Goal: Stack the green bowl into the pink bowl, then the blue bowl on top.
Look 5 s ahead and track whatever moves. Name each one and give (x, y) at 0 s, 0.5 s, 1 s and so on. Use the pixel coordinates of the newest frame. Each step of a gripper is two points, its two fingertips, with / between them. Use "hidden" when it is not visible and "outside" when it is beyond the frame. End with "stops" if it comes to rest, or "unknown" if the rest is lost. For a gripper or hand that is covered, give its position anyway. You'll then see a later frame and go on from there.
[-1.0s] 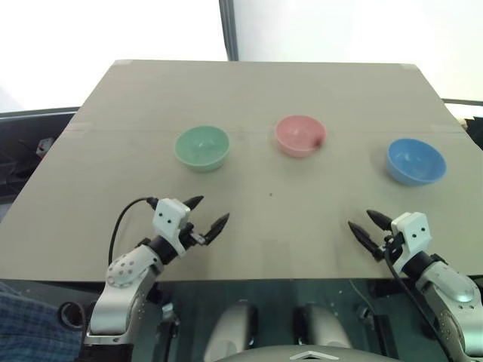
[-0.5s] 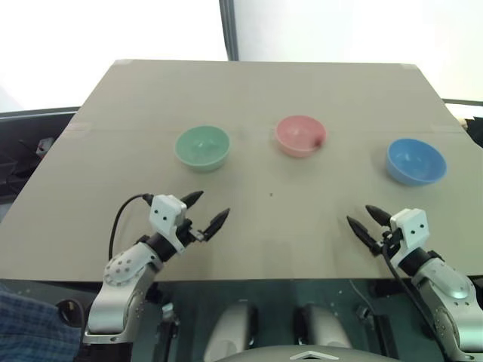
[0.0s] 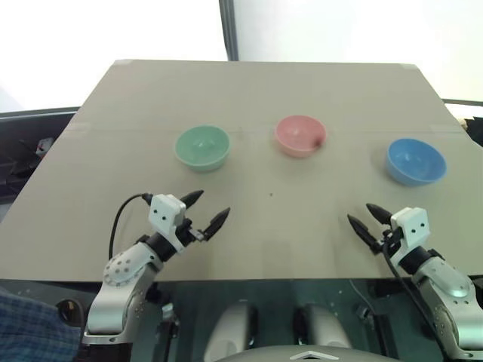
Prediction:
pink bowl: (300, 136) (297, 136) (296, 135) (293, 133) (280, 171) (269, 190) stops
green bowl: (202, 148) (198, 149) (196, 149) (195, 149) (195, 149) (195, 149) (197, 149) (200, 149) (199, 147) (193, 148) (254, 128)
left gripper: (204, 190)/(230, 207) (210, 183)/(234, 201) (205, 181)/(231, 200) (202, 183)/(229, 201) (207, 177)/(233, 198) (211, 174)/(237, 196) (210, 164)/(235, 187) (204, 152)/(228, 175) (202, 158)/(224, 182) (202, 160)/(218, 170) (257, 155)/(264, 164)
right gripper: (347, 214)/(366, 204) (328, 188)/(343, 173) (289, 163)/(300, 148) (280, 153)/(289, 141) (276, 197)/(281, 186) (274, 226)/(271, 196) (280, 210)/(280, 173) (288, 179)/(296, 141) (293, 162)/(306, 124) (293, 159)/(308, 121) (293, 159)/(309, 120)

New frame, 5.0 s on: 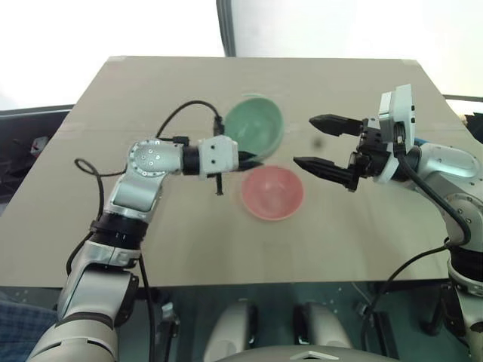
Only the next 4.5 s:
green bowl: (254, 128) (272, 176) (273, 187) stops
blue bowl: (415, 161) (415, 161) (415, 161) (416, 161) (419, 162) (426, 161) (389, 134) (318, 140) (296, 161) (273, 183)
left gripper: (257, 155)/(264, 164) (279, 184)/(275, 199) (266, 134)/(270, 154) (249, 107)/(258, 124) (251, 97)/(260, 115) (260, 106)/(269, 126) (258, 110)/(267, 129) (224, 124)/(234, 140) (204, 137)/(214, 153) (184, 150)/(194, 167)
right gripper: (293, 159)/(309, 120) (293, 158)/(310, 119) (303, 157)/(320, 123) (339, 156)/(362, 131) (372, 162)/(395, 142) (400, 174)/(411, 157) (365, 155)/(381, 149) (305, 170)/(325, 158) (300, 176)/(312, 158) (295, 183)/(300, 158)

